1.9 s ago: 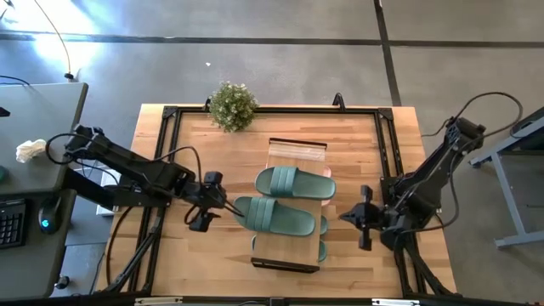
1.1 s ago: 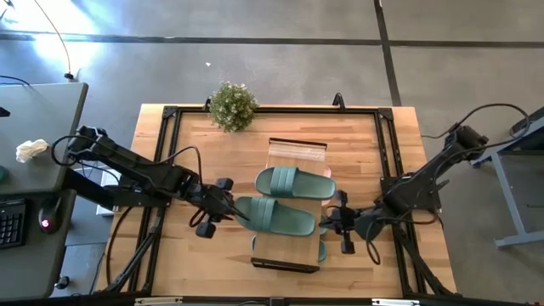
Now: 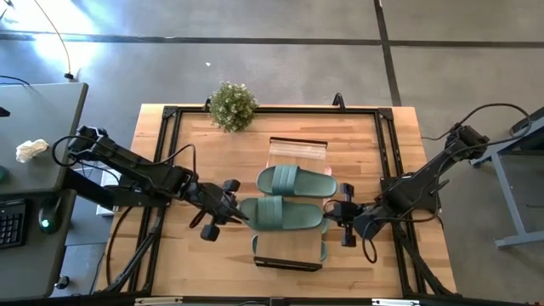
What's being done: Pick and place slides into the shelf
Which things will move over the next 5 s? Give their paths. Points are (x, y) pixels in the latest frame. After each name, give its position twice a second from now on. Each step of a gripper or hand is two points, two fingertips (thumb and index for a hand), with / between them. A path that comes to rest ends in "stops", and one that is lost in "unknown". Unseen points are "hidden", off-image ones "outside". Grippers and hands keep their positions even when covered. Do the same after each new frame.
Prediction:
green slide sandal: (280, 213) (287, 218) (289, 214) (292, 211) stops
robot's left gripper: (243, 219)/(242, 222) (250, 225)/(249, 227) (255, 219)/(254, 221) (254, 213)/(254, 215) (252, 215)/(252, 216) (248, 217)/(247, 219) (245, 215)/(245, 217) (245, 214)/(245, 216) (245, 215)/(245, 216) (246, 213)/(245, 215) (242, 203)/(242, 205)
robot's right gripper: (323, 215)/(323, 215) (330, 218)/(330, 218) (334, 217)/(334, 217) (335, 213)/(335, 213) (337, 212)/(337, 212) (340, 212)/(340, 212) (351, 187)/(351, 187) (341, 185)/(341, 185) (335, 186)/(335, 186) (341, 185)/(341, 185) (354, 179)/(354, 179)

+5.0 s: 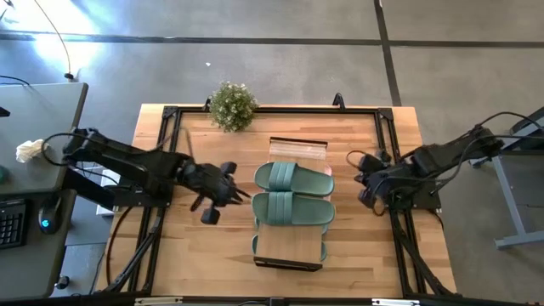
robot's left gripper: (242, 203)/(242, 205) (227, 180)/(227, 182) (221, 189)/(220, 192) (196, 117)/(197, 120) (166, 106)/(167, 109) (150, 116)/(150, 116) (142, 123)/(142, 123) (136, 128)/(136, 128) (161, 135)/(161, 135) (194, 138)/(194, 138) (207, 143)/(207, 143)
robot's right gripper: (354, 179)/(354, 179) (373, 191)/(373, 191) (359, 218)/(359, 218) (410, 137)/(410, 137) (443, 112)/(443, 112) (439, 119)/(439, 119) (421, 132)/(421, 132) (390, 153)/(390, 153) (375, 163)/(375, 163) (366, 167)/(366, 167) (357, 172)/(357, 172)

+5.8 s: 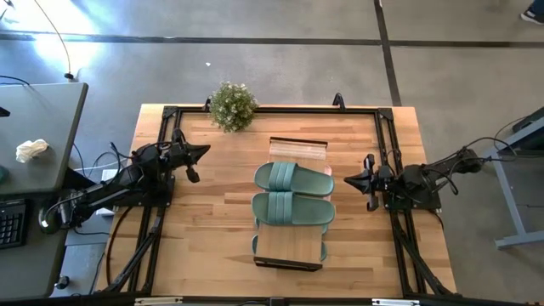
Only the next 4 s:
human hand: outside outside outside outside outside (29, 240)/(44, 219) (30, 231)/(44, 204) stops

